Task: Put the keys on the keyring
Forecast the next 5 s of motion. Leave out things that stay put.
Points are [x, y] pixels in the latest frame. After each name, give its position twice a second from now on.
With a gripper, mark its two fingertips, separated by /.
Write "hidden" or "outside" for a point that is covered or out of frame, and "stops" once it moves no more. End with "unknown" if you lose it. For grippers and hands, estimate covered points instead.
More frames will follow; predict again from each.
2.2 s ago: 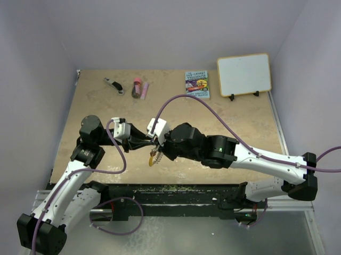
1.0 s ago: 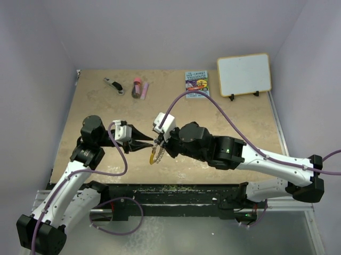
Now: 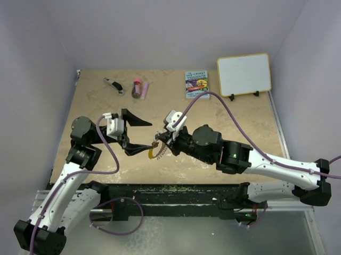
large keyring with yellow handle: [158, 148] [155, 147] [155, 147] [155, 145] [156, 142] [156, 139] stops
blue-tagged key: [157, 137] [154, 135] hidden hidden hidden hidden hidden hidden hidden hidden [159, 122]
red-tagged key: [155, 144] [152, 142] [151, 142] [152, 140] [152, 137] [151, 134] hidden hidden hidden hidden [160, 131]
robot's left gripper: [152, 125]/[153, 146] [155, 124]/[155, 146] [156, 129]/[156, 147] [156, 131]/[156, 144] [156, 132]/[157, 138] [156, 131]/[157, 134] [156, 129]/[156, 132] [156, 129]/[156, 131] [156, 127]/[156, 129] [155, 126]/[156, 127] [155, 117]/[156, 134]
robot's right gripper: [158, 135]/[158, 135] [155, 133]/[155, 133] [154, 132]/[154, 132] [154, 130]/[154, 130] [154, 129]/[154, 129] [155, 128]/[155, 128] [155, 126]/[155, 126] [156, 124]/[157, 124] [156, 121]/[156, 121] [157, 119]/[157, 119] [164, 118]/[164, 118]

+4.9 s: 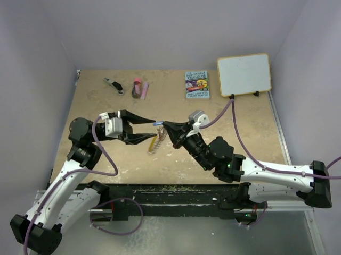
large keyring with yellow handle: [158, 140] [156, 130] [159, 130] [158, 132] [158, 131] [169, 120] [184, 114] [172, 127] [165, 135] [168, 135] [168, 137]
blue-tagged key: [158, 124] [160, 116] [161, 119] [158, 120] hidden [177, 99] [184, 105] [172, 115] [168, 120] [168, 124] [166, 127]
red-tagged key: [160, 133] [158, 126] [158, 124] [154, 125] [157, 125] [167, 113] [180, 109] [169, 121] [165, 130] [167, 131] [165, 136]
robot's left gripper: [155, 121]/[156, 133] [156, 108]/[159, 130] [157, 105]/[161, 128] [159, 109]/[162, 130] [162, 116]/[163, 134] [167, 119]/[167, 138] [160, 105]/[165, 123] [157, 91]/[165, 110] [164, 110]/[166, 120] [166, 116]/[167, 124] [165, 117]/[166, 124]
robot's right gripper: [164, 121]/[164, 121] [164, 113]/[164, 113] [163, 113]/[163, 113] [159, 112]/[159, 112] [162, 108]/[162, 108] [168, 103]/[168, 103] [187, 95]/[187, 95] [176, 105]/[176, 105] [170, 111]/[170, 111] [169, 114]/[169, 114] [168, 118]/[168, 118]

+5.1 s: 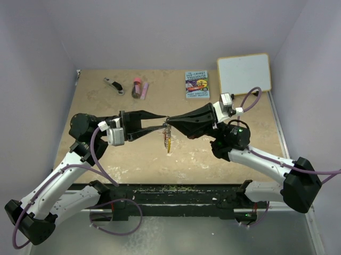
red-tagged key: [165, 136] [163, 137] [161, 136] [162, 129] [162, 131] [164, 133] [165, 133] [162, 133] [163, 135] stops
robot's left gripper: [165, 117]/[166, 124] [166, 121]/[166, 123] [165, 120]/[165, 120] [164, 113]/[165, 116] [163, 107]/[165, 115] [165, 116]/[165, 121] [165, 117]/[165, 119] [165, 119]/[165, 119] [165, 121]/[165, 121] [165, 122]/[165, 122] [166, 124]/[166, 124]
robot's right gripper: [168, 119]/[168, 119] [165, 120]/[165, 120] [161, 118]/[161, 118] [161, 111]/[161, 111] [163, 110]/[163, 110] [165, 111]/[165, 111] [162, 114]/[162, 114] [161, 115]/[161, 115] [161, 118]/[161, 117] [161, 119]/[161, 117] [161, 121]/[161, 120]

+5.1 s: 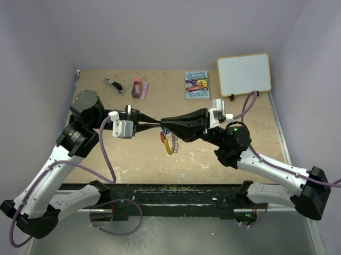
blue-tagged key: [166, 131] [166, 132] [167, 133] [168, 132] [170, 132] [173, 128] [172, 128] [170, 130] [169, 131] stops
red-tagged key: [163, 137] [164, 138] [164, 139] [165, 137] [167, 135] [171, 133] [169, 135] [167, 138] stops
robot's left gripper: [166, 124]/[166, 124] [167, 125]/[167, 125] [168, 125]/[168, 125] [168, 126]/[168, 126] [169, 115]/[169, 118] [169, 116]/[168, 122] [171, 115]/[170, 124] [170, 122]/[170, 122] [169, 123]/[168, 124] stops
robot's right gripper: [161, 121]/[161, 120] [164, 123]/[164, 122] [165, 124]/[165, 122] [166, 123]/[166, 123] [170, 122]/[170, 122] [175, 119]/[175, 119] [173, 118]/[173, 118] [170, 120]/[170, 120] [169, 122]/[169, 122] stops

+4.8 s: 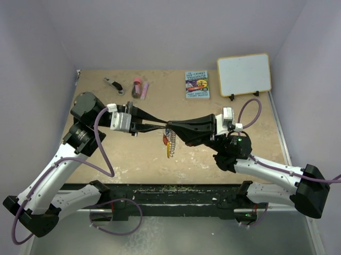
robot's left gripper: [169, 123]/[168, 126] [169, 124]/[169, 127] [169, 124]/[169, 125] [169, 125]/[169, 125] [169, 127]/[169, 127] [167, 129]/[167, 129] [167, 129]/[167, 129] [167, 132]/[167, 132] [166, 132]/[166, 132] [166, 132]/[166, 132] [167, 127]/[166, 129]
robot's right gripper: [168, 122]/[168, 122] [166, 123]/[166, 123] [166, 121]/[166, 121] [166, 121]/[166, 121] [164, 122]/[164, 121] [175, 124]/[177, 120] [167, 128]/[168, 123] [165, 127]/[166, 126] stops

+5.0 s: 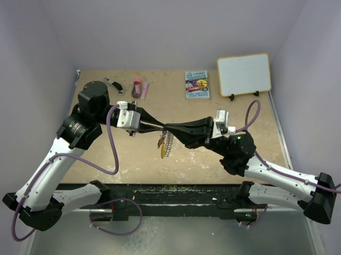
large keyring with yellow handle: [167, 143] [169, 141] [170, 140] [169, 140] [169, 140] [170, 140] [171, 139] [172, 137] [176, 137] [173, 137] [172, 139]
blue-tagged key: [164, 133] hidden [167, 128] hidden [169, 128] [170, 128] hidden hidden hidden [166, 130] [168, 131]
red-tagged key: [160, 142] [163, 139] [165, 138] [165, 136] [164, 136] [165, 136] [166, 134] [166, 132] [170, 133] [168, 135] [167, 139]
robot's left gripper: [167, 126]/[166, 129] [167, 121]/[167, 124] [169, 119]/[168, 121] [169, 122]/[168, 125] [170, 122]/[169, 125] [170, 120]/[170, 124] [171, 119]/[170, 122] [172, 120]/[172, 120] [173, 119]/[173, 119] [173, 115]/[172, 122] [172, 113]/[169, 125]
robot's right gripper: [166, 125]/[166, 125] [171, 122]/[171, 122] [169, 122]/[169, 122] [169, 121]/[169, 121] [169, 121]/[169, 121] [169, 119]/[169, 119] [170, 119]/[170, 119] [171, 117]/[171, 117] [168, 115]/[168, 115] stops

